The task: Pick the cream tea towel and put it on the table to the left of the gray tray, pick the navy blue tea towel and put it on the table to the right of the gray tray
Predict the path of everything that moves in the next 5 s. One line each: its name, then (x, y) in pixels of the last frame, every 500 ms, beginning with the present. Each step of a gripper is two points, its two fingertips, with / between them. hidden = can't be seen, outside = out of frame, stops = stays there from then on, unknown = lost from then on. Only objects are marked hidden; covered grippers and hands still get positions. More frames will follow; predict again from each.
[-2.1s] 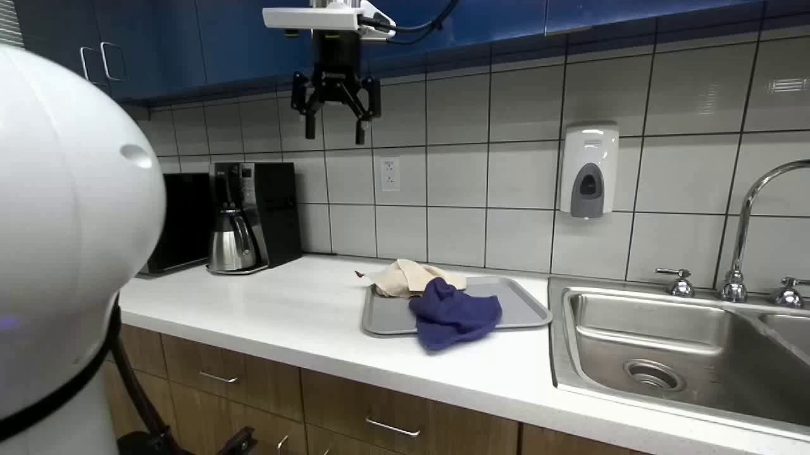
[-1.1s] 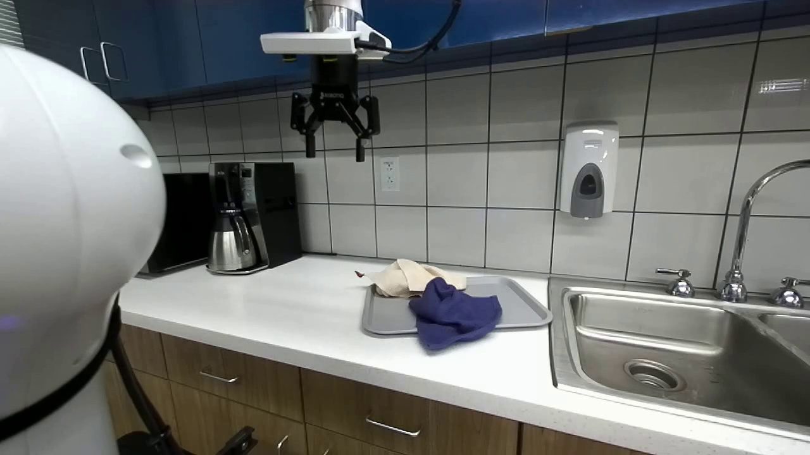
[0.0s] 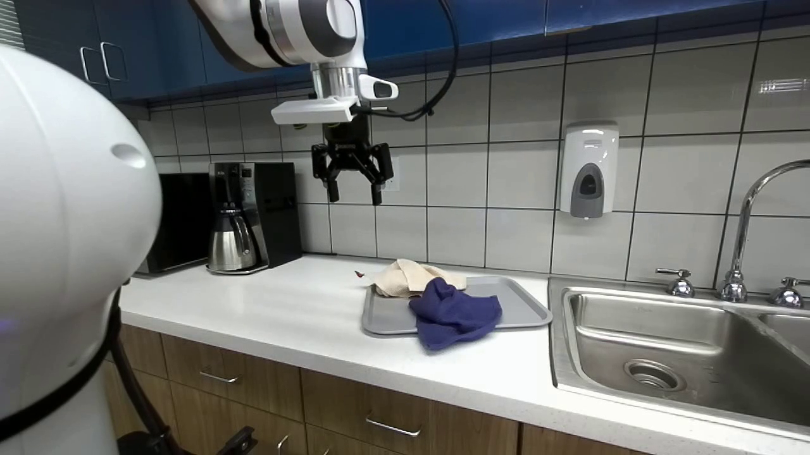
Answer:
gripper: (377, 204)/(337, 202) (384, 223)/(347, 222) (395, 234)/(361, 235) (400, 246)/(368, 248) (407, 257)/(377, 258) (415, 268)/(386, 270) (419, 273)/(390, 276) (430, 278)/(400, 282) (436, 284)/(406, 287) (429, 287)/(412, 289) (420, 285)/(418, 285)

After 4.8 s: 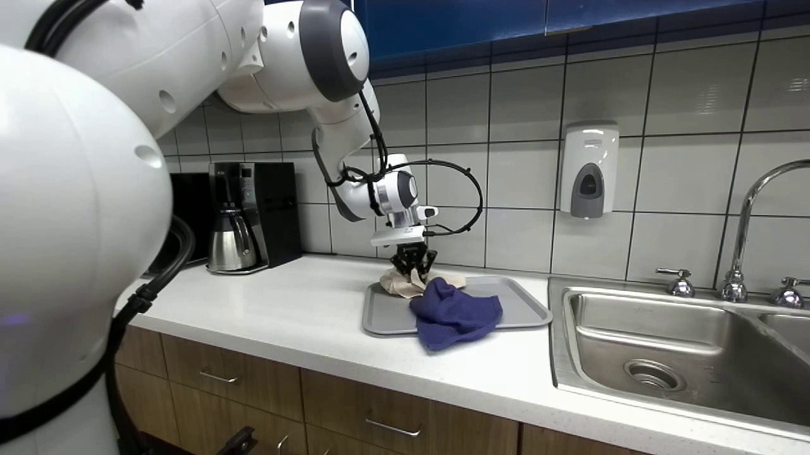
cream tea towel: (418, 282) (414, 281) (403, 272) (377, 265) (348, 263) (327, 265) (317, 269) (313, 274) stops
gripper: (423, 286)/(418, 287) (416, 281)/(414, 281) (398, 263)/(396, 263) (370, 249)/(369, 250) (341, 246)/(339, 246) (320, 248)/(319, 248) (310, 254)/(308, 254) (312, 261)/(305, 262) (324, 256)/(300, 258) (342, 246)/(313, 249) (359, 244)/(330, 247)

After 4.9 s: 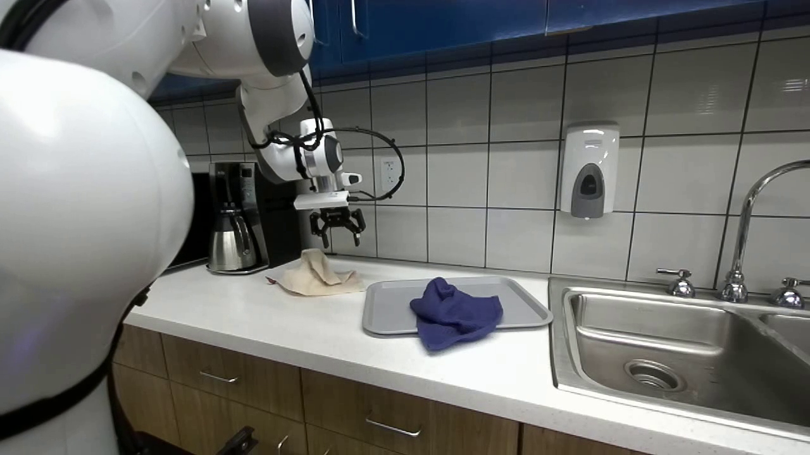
gripper: (357, 244)/(328, 247) (372, 246)/(342, 248) (390, 252)/(360, 254) (410, 261)/(380, 262) (440, 270)/(409, 272) (463, 279)/(430, 282) (460, 295)/(427, 298) (461, 308)/(431, 308) (448, 310)/(438, 310) (436, 305)/(431, 305) (432, 302)/(427, 302)

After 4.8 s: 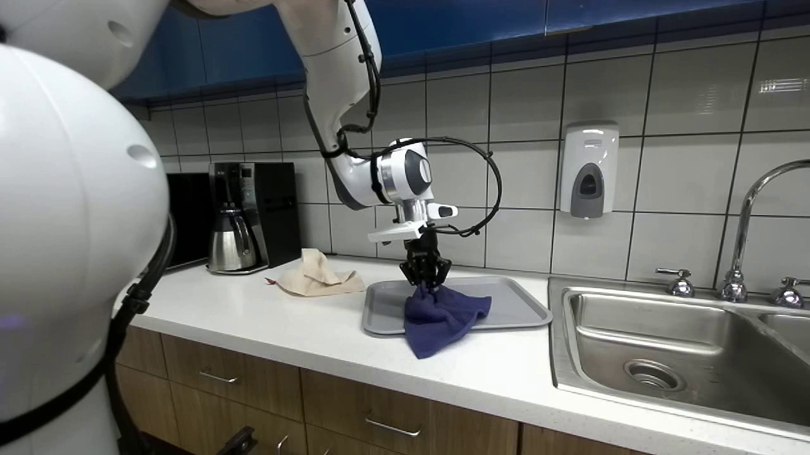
navy blue tea towel: (442, 318) (450, 326) (457, 334) (462, 334) (464, 329) (466, 321) (470, 317) (472, 326) (473, 342) (478, 351) (484, 360)
gripper: (433, 304)/(429, 303) (434, 301)/(430, 301) (457, 303)/(452, 303) (471, 302)/(466, 301) (473, 291)/(468, 290) (477, 275)/(472, 275) (481, 266)/(476, 265) (484, 278)/(478, 277) (487, 291)/(481, 290) (486, 309)/(480, 308) (490, 316)/(485, 315)

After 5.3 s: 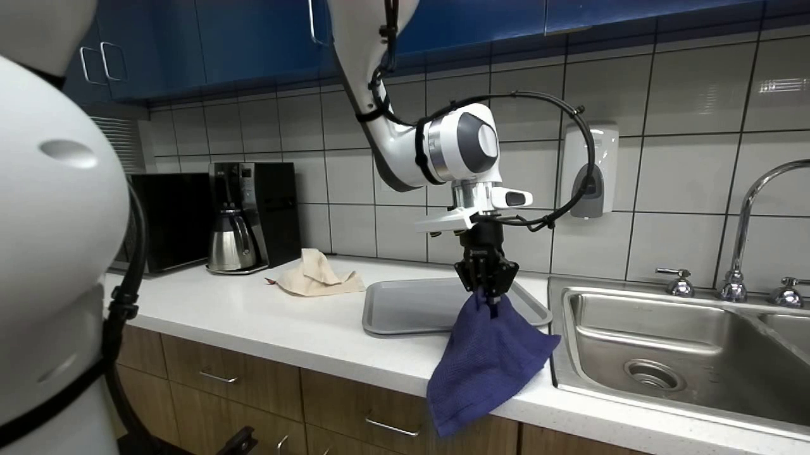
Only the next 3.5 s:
gripper: (493, 318)/(487, 317) (496, 325)/(491, 324) (505, 326)/(488, 323) (519, 317)/(482, 312) (521, 312)/(483, 306) (521, 299)/(484, 295) (515, 279)/(478, 276) (492, 262)/(455, 258)

